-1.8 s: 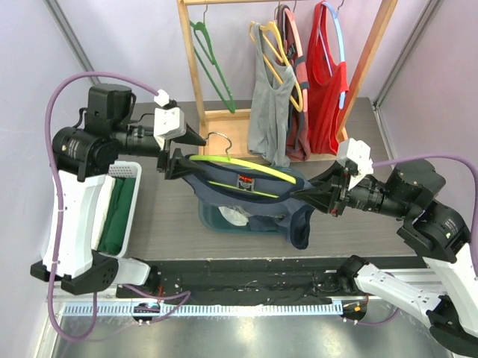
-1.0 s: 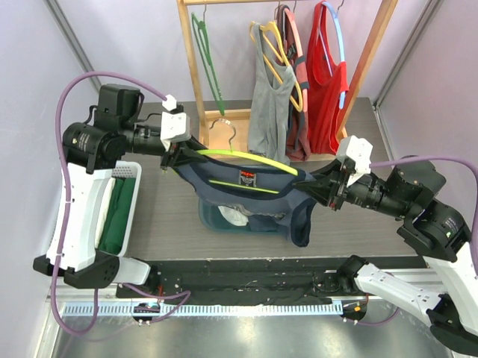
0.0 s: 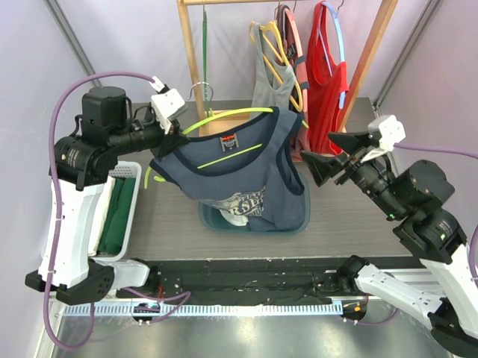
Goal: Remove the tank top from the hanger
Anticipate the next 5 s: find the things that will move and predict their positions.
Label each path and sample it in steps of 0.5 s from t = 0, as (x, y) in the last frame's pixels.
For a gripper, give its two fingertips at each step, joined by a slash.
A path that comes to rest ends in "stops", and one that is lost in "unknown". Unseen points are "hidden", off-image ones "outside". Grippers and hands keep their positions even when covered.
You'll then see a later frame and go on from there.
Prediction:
navy blue tank top: (240, 170) (241, 170) (242, 170) (242, 171) (241, 172) (238, 173) (243, 176) (247, 179) (246, 181) (234, 182) (230, 185)
lime green hanger: (223, 136) (223, 136) (223, 137) (223, 139) (222, 141) (221, 143) (221, 145) (221, 147) (224, 142) (234, 124) (241, 126)
robot's left gripper: (188, 136)/(189, 139) (187, 136)/(188, 139) (185, 138)/(187, 140) (185, 140)/(187, 143) (186, 141)/(187, 144) (184, 142)/(186, 145) (183, 148)/(185, 151) (182, 146)/(184, 149) (186, 150)/(187, 154) (200, 128)/(201, 131) (221, 120)/(222, 123)
robot's right gripper: (300, 150)/(326, 133) (269, 160)/(285, 151) (268, 155)/(283, 146) (274, 159)/(291, 151) (269, 153)/(274, 151) (280, 147)/(280, 146) (309, 128)/(310, 128) (322, 139)/(323, 139) (321, 142)/(321, 142) (299, 164)/(313, 160) (313, 162)/(337, 145)

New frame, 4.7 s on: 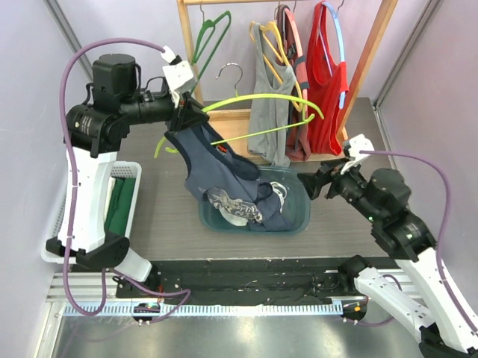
navy blue tank top: (228, 182) (231, 189) (235, 196) (236, 198) (234, 197) (239, 192) (242, 188) (243, 188) (243, 178) (242, 181) (244, 191)
lime green hanger: (239, 116) (242, 137) (245, 159) (250, 169) (255, 171) (277, 164) (288, 158) (288, 157) (294, 153) (321, 157) (319, 142)
robot's left gripper: (208, 113)/(209, 116) (233, 159)/(233, 162) (226, 157)/(226, 161) (226, 153)/(225, 157) (224, 149)/(224, 153) (207, 110)/(221, 132) (224, 141)/(236, 156) (238, 142)/(240, 144) (229, 117)/(229, 117) (226, 109)/(227, 109) (237, 151)/(237, 151)
robot's right gripper: (299, 173)/(322, 162) (315, 150)/(339, 128) (292, 181)/(304, 159) (287, 184)/(295, 168) (286, 181)/(288, 178) (302, 172)/(304, 170) (310, 164)/(313, 161) (309, 163)/(312, 161) (318, 164)/(320, 162) (353, 190)/(356, 187) (350, 151)/(354, 149)

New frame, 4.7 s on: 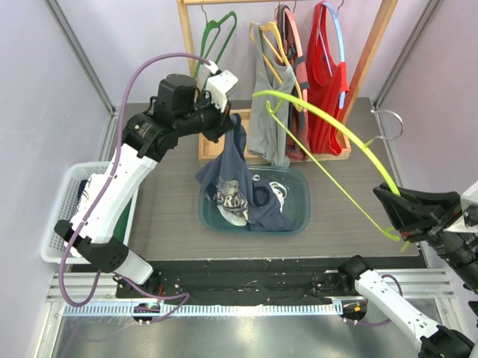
navy blue tank top: (242, 183) (246, 199) (251, 202) (250, 201) stops
lime green hanger: (336, 159) (303, 126) (294, 102) (271, 84) (262, 72) (257, 63) (247, 56) (240, 51) (240, 51) (237, 50) (234, 52)
robot's left gripper: (234, 125)/(234, 125) (232, 180)/(232, 180) (217, 197)/(222, 210) (216, 171)/(229, 196) (201, 172)/(212, 203) (195, 167)/(206, 199) (195, 167)/(206, 199) (194, 167)/(206, 199) stops
robot's right gripper: (375, 182)/(379, 179) (330, 138)/(333, 136) (324, 111)/(328, 109) (281, 92)/(284, 90) (275, 75)/(279, 74) (261, 64)/(264, 63) (260, 51)/(263, 49) (250, 54)/(254, 52) (251, 56)/(254, 54) (244, 57)/(247, 56) (235, 96)/(255, 86)

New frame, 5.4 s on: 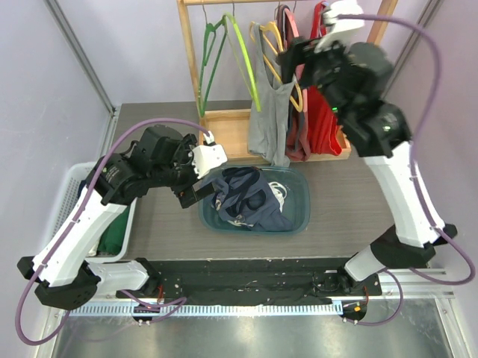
lime green hanger: (240, 58) (230, 58) (236, 58) (236, 58) (233, 58) (234, 58) (239, 54) stops
gray tank top: (270, 104) (270, 104) (271, 104) (271, 104) (268, 103) (262, 101) (260, 94) (268, 102) (281, 105) (298, 100) (301, 109)
yellow-orange hanger: (277, 63) (277, 63) (279, 60) (279, 60) (274, 60) (258, 61) (266, 52) (280, 63) (298, 70) (319, 69) (322, 80)
robot's left gripper: (192, 163)/(205, 194) (192, 163)/(205, 193) (191, 162)/(204, 192) (190, 162)/(204, 192) (190, 161)/(204, 191) (189, 162)/(203, 191) (188, 161)/(203, 191) (187, 161)/(202, 191) (187, 161)/(202, 190) (182, 155)/(200, 184) (169, 140)/(193, 164)
robot's right gripper: (278, 55)/(308, 48) (259, 63)/(283, 59) (281, 62)/(307, 60) (284, 65)/(309, 63) (287, 74)/(291, 73) (273, 74)/(274, 74) (273, 62)/(275, 61) (284, 69)/(286, 69) (308, 105)/(311, 105) (344, 98)/(346, 98) (350, 108)/(352, 107)

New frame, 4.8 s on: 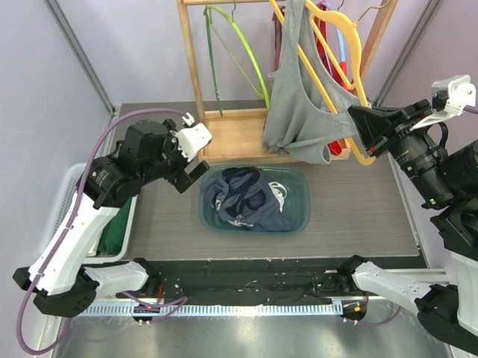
lime green hanger: (239, 54) (237, 55) (234, 57) (224, 55) (217, 54) (223, 55) (230, 57) (233, 57) (236, 57) (238, 55) (239, 53)
gray tank top: (305, 98) (296, 123) (289, 144) (289, 124) (292, 101) (298, 116) (294, 122) (286, 109) (287, 102) (288, 125) (283, 160)
yellow-orange hanger: (329, 70) (313, 94) (297, 117) (302, 98) (326, 69) (350, 59) (351, 46) (346, 36) (350, 35) (320, 69) (295, 118)
robot's left gripper: (175, 146)/(196, 173) (169, 140)/(193, 164) (169, 139)/(194, 163) (168, 138)/(193, 162) (165, 137)/(190, 161) (163, 138)/(188, 161) (161, 138)/(187, 161) (161, 140)/(186, 163) stops
robot's right gripper: (350, 105)/(352, 104) (350, 107)/(352, 106) (316, 133)/(318, 133) (330, 136)/(332, 135) (365, 118)/(367, 116) (412, 112)/(414, 108) (377, 84)/(379, 82) (354, 52)/(356, 50) (369, 51)/(372, 49) (357, 91)/(359, 90) (329, 152)/(330, 151)

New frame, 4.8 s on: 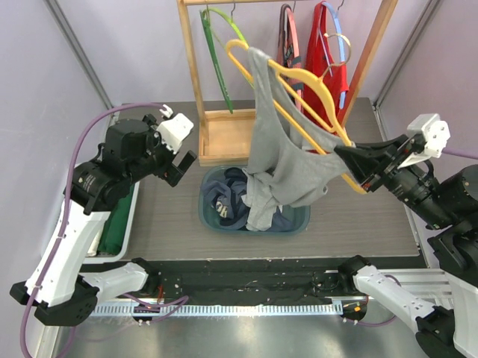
gray tank top: (286, 153) (276, 175) (268, 192) (266, 197) (264, 201) (262, 202) (262, 200) (259, 199) (251, 199) (240, 204) (233, 210)
yellow-orange hanger: (300, 108) (282, 140) (267, 164) (261, 172) (254, 181) (252, 180) (250, 175) (248, 169) (236, 170) (218, 191) (207, 227)
robot's left gripper: (160, 141)/(186, 164) (156, 155)/(179, 182) (175, 156)/(193, 189) (209, 166)/(211, 202) (213, 155)/(217, 189) (219, 173)/(219, 194) (216, 171)/(217, 184) (213, 158)/(217, 169) (202, 157)/(208, 168) (200, 155)/(206, 165) (212, 169)/(212, 170)
robot's right gripper: (337, 143)/(338, 141) (310, 169)/(311, 167) (297, 185)/(298, 183) (294, 186)/(295, 184) (291, 191)/(292, 189) (289, 188)/(290, 186) (285, 183)/(286, 179) (286, 176)/(287, 174) (293, 169)/(310, 148) (282, 192)/(300, 167) (257, 190)/(263, 159)

